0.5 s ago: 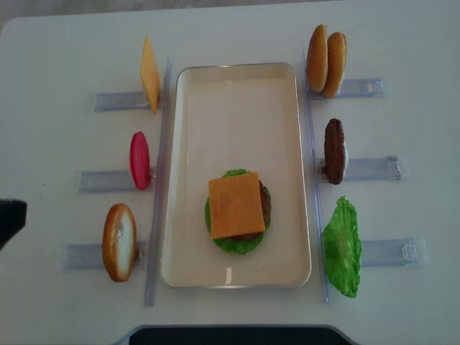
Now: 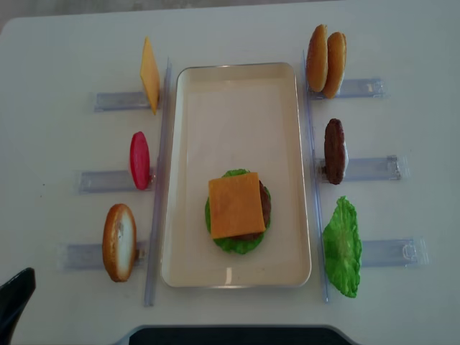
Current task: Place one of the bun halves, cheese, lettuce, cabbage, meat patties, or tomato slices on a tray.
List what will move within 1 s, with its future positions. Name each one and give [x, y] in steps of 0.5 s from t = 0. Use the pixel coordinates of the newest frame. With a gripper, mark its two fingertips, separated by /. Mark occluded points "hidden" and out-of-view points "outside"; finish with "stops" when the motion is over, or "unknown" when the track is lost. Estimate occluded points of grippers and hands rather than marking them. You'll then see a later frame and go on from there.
black robot gripper: [31, 270]/[31, 270] [36, 289]/[36, 289] [35, 287]/[35, 287]

